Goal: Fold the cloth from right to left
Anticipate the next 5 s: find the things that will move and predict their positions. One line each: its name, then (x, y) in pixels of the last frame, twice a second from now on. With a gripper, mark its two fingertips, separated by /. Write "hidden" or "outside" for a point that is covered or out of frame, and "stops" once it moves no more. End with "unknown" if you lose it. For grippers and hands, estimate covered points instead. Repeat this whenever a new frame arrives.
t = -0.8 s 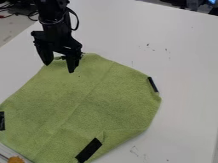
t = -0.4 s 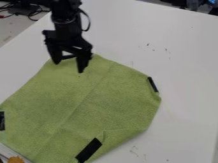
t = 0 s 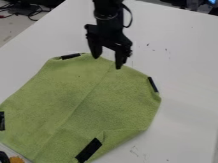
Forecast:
green cloth: (79, 108) (79, 108) (79, 108) (79, 108) (78, 108) (78, 107) (73, 107) (66, 107) (59, 107) (49, 105) (40, 104)
black robot gripper: (96, 58)/(118, 69) (134, 73)/(158, 85) (144, 77)/(168, 87) (136, 75)/(160, 83) (138, 79)/(155, 85) (144, 83)/(150, 85) (120, 78)/(123, 78) (88, 70)/(92, 70) (57, 61)/(60, 61) (23, 67)/(27, 66) (10, 78)/(14, 77)

